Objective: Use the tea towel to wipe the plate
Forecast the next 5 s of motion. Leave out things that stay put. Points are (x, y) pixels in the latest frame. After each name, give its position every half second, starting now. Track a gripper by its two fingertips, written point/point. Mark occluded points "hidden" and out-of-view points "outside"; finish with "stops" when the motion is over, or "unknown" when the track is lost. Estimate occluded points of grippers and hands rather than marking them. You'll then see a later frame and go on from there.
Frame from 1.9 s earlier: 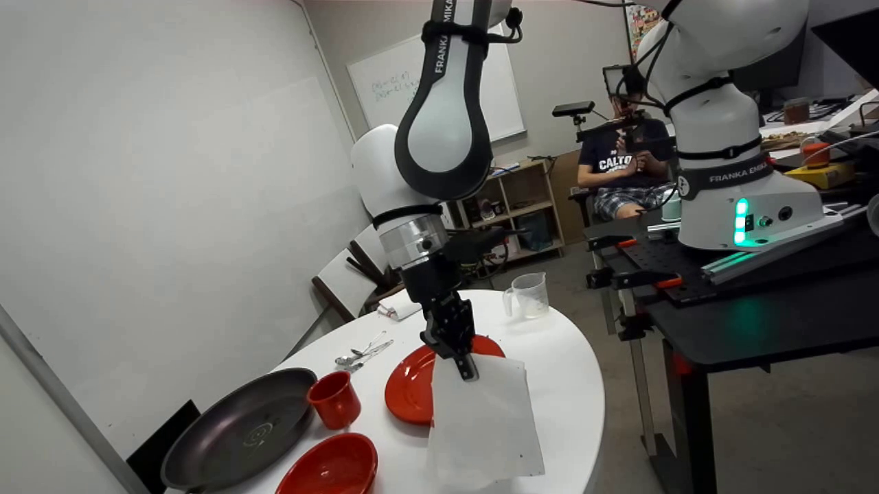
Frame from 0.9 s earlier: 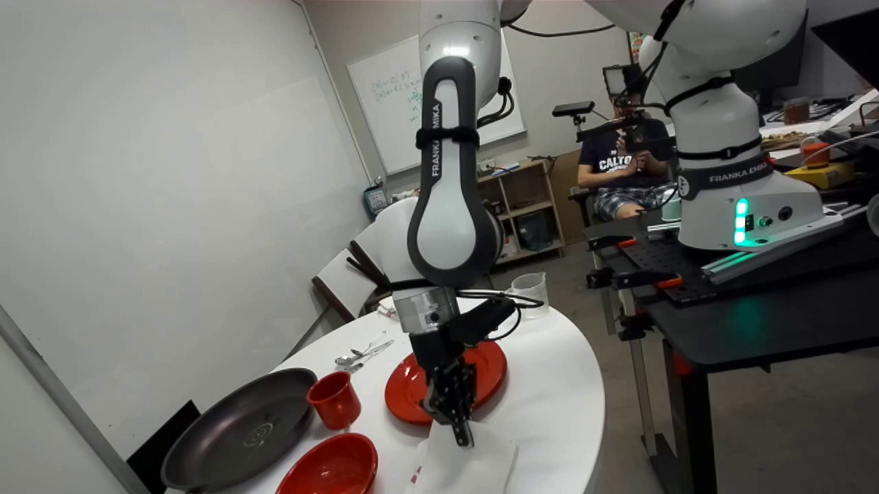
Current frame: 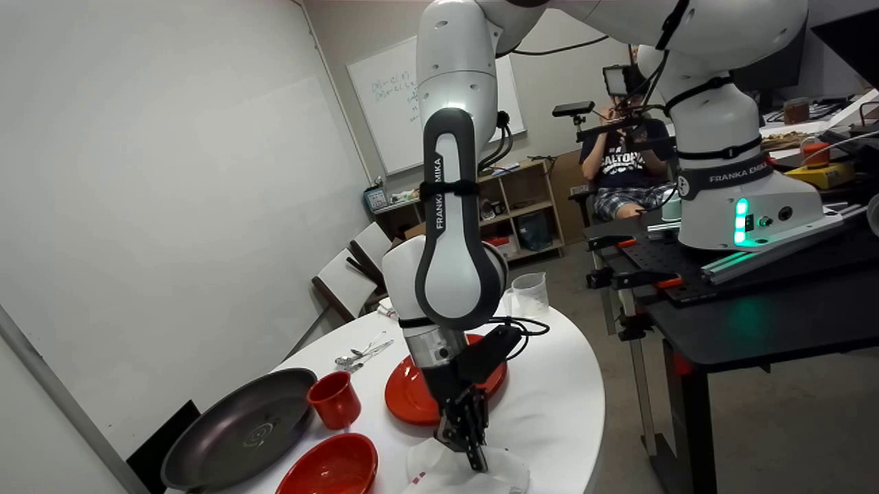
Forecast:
gripper: (483, 466)/(481, 470) (490, 457)/(475, 483) (494, 435)/(473, 478) (493, 387)/(474, 425) (514, 330)/(494, 360) (533, 295)/(508, 317) (532, 277)/(503, 296) (527, 270)/(499, 289) stops

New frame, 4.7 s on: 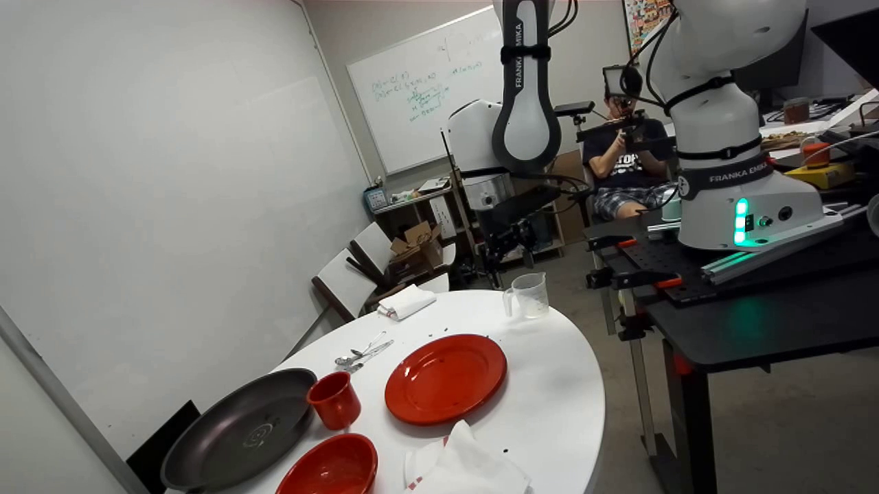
gripper: (527, 270)/(498, 289) (527, 270)/(498, 289) (527, 270)/(498, 289) (524, 270)/(495, 288) (517, 270)/(489, 288) (509, 271)/(478, 286) (515, 272)/(482, 285) (520, 272)/(488, 283) (523, 276)/(491, 286) (528, 280)/(497, 289) (531, 286)/(503, 295)

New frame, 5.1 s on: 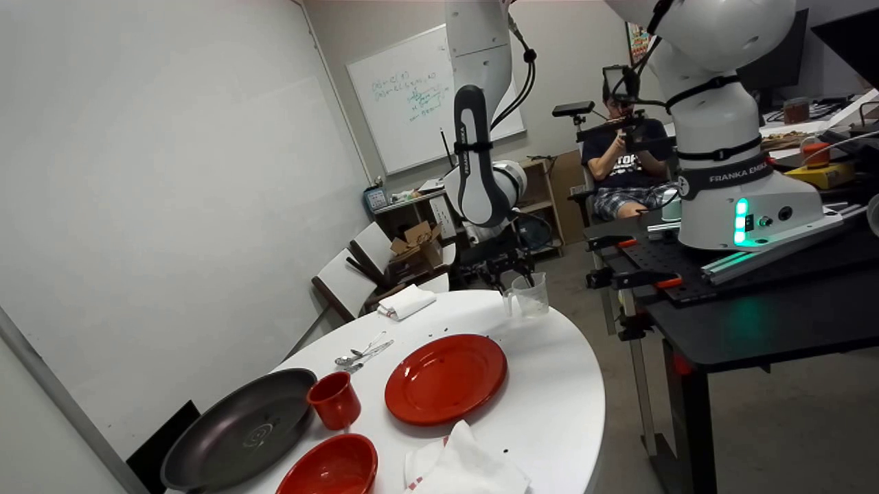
clear plastic measuring jug: (529, 296) (533, 295) (528, 295) (510, 294) (493, 303) (476, 312) (466, 325) (464, 342) (460, 352) stops
gripper: (530, 289)/(506, 297) (522, 297)/(517, 298) (516, 298)/(514, 298) (498, 297)/(497, 298) (481, 308)/(480, 308) (460, 316)/(459, 316) (450, 332)/(449, 332) (450, 353)/(449, 354) (445, 359)/(444, 360) (443, 362)/(442, 363) (446, 361)/(440, 366)

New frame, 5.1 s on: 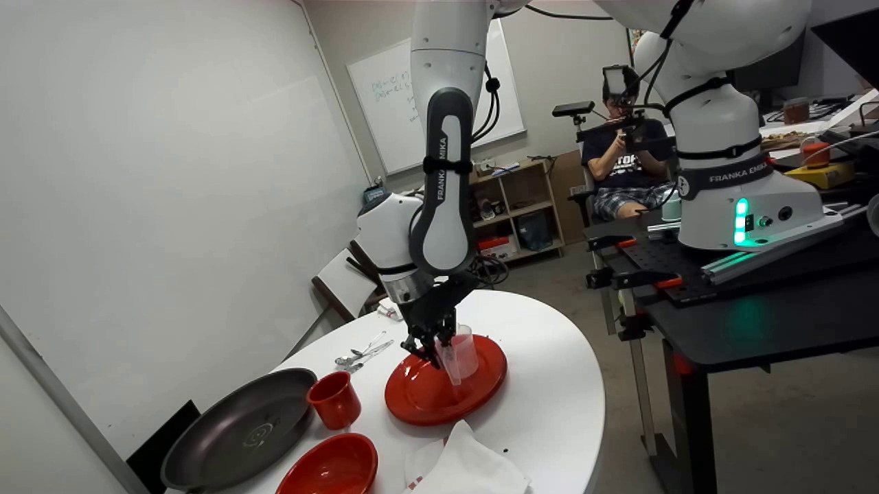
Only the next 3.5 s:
gripper: (448, 360)/(439, 369) (456, 350)/(432, 374) (454, 342)/(425, 369) (447, 315)/(418, 342) (449, 279)/(422, 303) (466, 259)/(443, 281) (477, 252)/(462, 273) (489, 241)/(479, 260)

